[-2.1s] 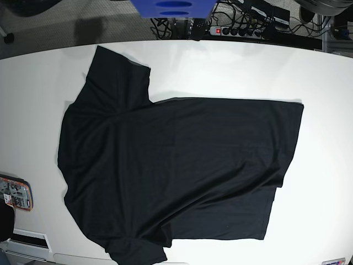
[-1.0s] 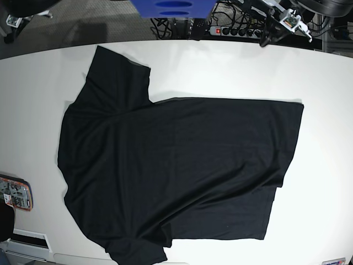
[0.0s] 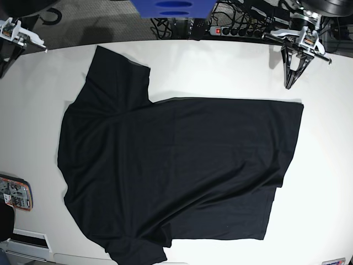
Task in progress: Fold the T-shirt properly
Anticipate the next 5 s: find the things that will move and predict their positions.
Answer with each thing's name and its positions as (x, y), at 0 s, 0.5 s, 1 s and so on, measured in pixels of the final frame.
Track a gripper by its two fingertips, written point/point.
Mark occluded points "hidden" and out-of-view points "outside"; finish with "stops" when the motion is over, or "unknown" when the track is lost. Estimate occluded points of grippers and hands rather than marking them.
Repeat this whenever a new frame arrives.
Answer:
robot's left gripper: (287, 86)/(287, 86) (274, 118)/(274, 118) (258, 144)/(258, 144) (263, 149)/(263, 149) (260, 149)/(260, 149) (255, 128)/(251, 124) (254, 125)/(251, 123) (254, 121)/(251, 119) (254, 121)/(251, 119) (254, 121)/(251, 118) (254, 117)/(251, 115)
robot's right gripper: outside (30, 100)/(30, 100) (58, 110)/(58, 110) (57, 93)/(57, 93) (52, 92)/(49, 94) (90, 72)/(83, 78) (102, 55)/(95, 61) (104, 51)/(98, 57) (113, 65)/(107, 71) (104, 64)/(99, 70) (103, 79)/(98, 85)

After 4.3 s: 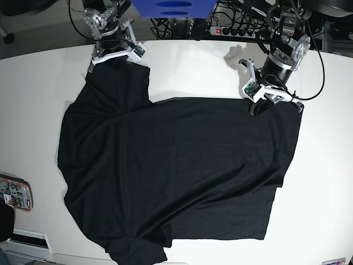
black T-shirt: (165, 161) (165, 162) (165, 162) (165, 162) (165, 162) (164, 161) (163, 161) (163, 161) (163, 160) (161, 156) (158, 150)
robot's left gripper: (254, 120)/(251, 118) (254, 119)/(251, 116) (254, 118)/(251, 116) (258, 117)/(255, 115) (292, 107)/(286, 97) (294, 114)/(288, 97) (293, 124)/(290, 108) (288, 109)/(288, 109) (283, 108)/(283, 108) (283, 92)/(283, 92) (282, 85)/(282, 85)
robot's right gripper: (108, 64)/(102, 70) (104, 64)/(99, 70) (103, 82)/(98, 89) (98, 84)/(98, 85) (101, 84)/(100, 85) (102, 72)/(101, 72) (102, 72)/(101, 73) (102, 72)/(101, 72) (101, 72)/(101, 73) (75, 74)/(74, 75) (52, 77)/(51, 78)

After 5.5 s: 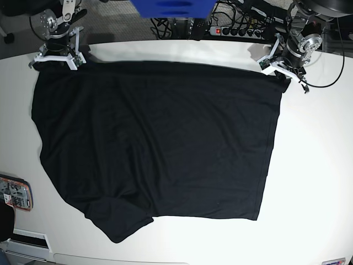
black T-shirt: (149, 138) (148, 143) (148, 148) (148, 150) stops
robot's left gripper: (278, 84)/(278, 84) (275, 108)/(275, 107) (275, 126)/(275, 125) (270, 127)/(270, 126) (267, 143)/(267, 143) (261, 139)/(261, 139) (261, 139)/(261, 139) (261, 138)/(261, 138) (261, 136)/(261, 135) stops
robot's right gripper: (45, 64)/(44, 65) (41, 88)/(41, 89) (54, 116)/(54, 117) (60, 136)/(60, 136) (61, 139)/(60, 140) (64, 126)/(51, 137) (68, 140)/(39, 154) (77, 123)/(48, 139) (86, 109)/(59, 127) (89, 121)/(62, 139) (99, 116)/(73, 135)

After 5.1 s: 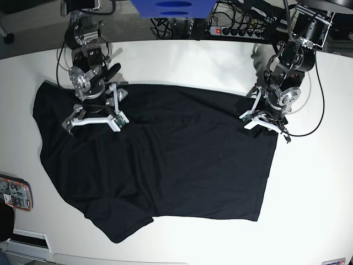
black T-shirt: (147, 151) (147, 151) (147, 151) (149, 157) (149, 156) (149, 156) (148, 156) (148, 156) (148, 156) (148, 157) (147, 160)
robot's left gripper: (261, 133)/(261, 132) (262, 133)/(261, 133) (261, 133)/(261, 133) (262, 133)/(262, 132) (262, 133)/(262, 132) (262, 133)/(262, 132) (262, 133)/(262, 132) (262, 133)/(262, 132) (262, 131)/(261, 131) (271, 153)/(271, 152) (274, 166)/(273, 163)
robot's right gripper: (99, 116)/(73, 136) (99, 114)/(74, 134) (100, 109)/(75, 129) (97, 133)/(71, 152) (96, 129)/(71, 149) (87, 135)/(64, 155) (86, 127)/(64, 147) (83, 146)/(61, 167) (112, 170)/(90, 192) (103, 140)/(75, 158) (103, 142)/(75, 160)

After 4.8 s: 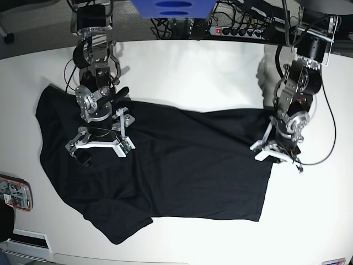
black T-shirt: (147, 160) (147, 160) (147, 160) (148, 160) (148, 160) (148, 160) (148, 160) (153, 155) (155, 141) (152, 130) (149, 121)
robot's left gripper: (276, 166)/(276, 165) (277, 170)/(269, 154) (272, 188)/(252, 169) (260, 164)/(232, 150) (253, 143)/(226, 131) (266, 142)/(240, 132) (271, 138)/(245, 130) (269, 117)/(243, 109) (271, 97)/(245, 88) (270, 85)/(243, 75) (269, 73)/(243, 63)
robot's right gripper: (103, 142)/(75, 160) (103, 142)/(74, 160) (96, 141)/(64, 153) (80, 143)/(54, 146) (79, 139)/(54, 140) (84, 125)/(61, 127) (92, 118)/(70, 119) (90, 113)/(68, 114) (83, 99)/(61, 99) (74, 85)/(52, 85) (69, 75)/(46, 75)

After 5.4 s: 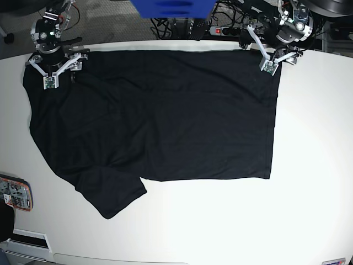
black T-shirt: (146, 117) (145, 116) (141, 113) stops
robot's left gripper: (270, 64)/(244, 52) (271, 56)/(245, 45) (271, 68)/(244, 57) (272, 73)/(245, 61) (274, 101)/(246, 90) (302, 171)/(271, 164) (301, 186)/(277, 182) (267, 167)/(246, 165) (283, 170)/(261, 167) (292, 174)/(270, 173) (296, 173)/(273, 174)
robot's right gripper: (66, 72)/(44, 72) (66, 72)/(43, 72) (60, 66)/(37, 67) (58, 76)/(35, 77) (52, 107)/(28, 110) (73, 131)/(48, 137) (107, 134)/(82, 144) (106, 132)/(82, 143) (103, 131)/(79, 142) (103, 131)/(79, 142) (104, 128)/(79, 139)

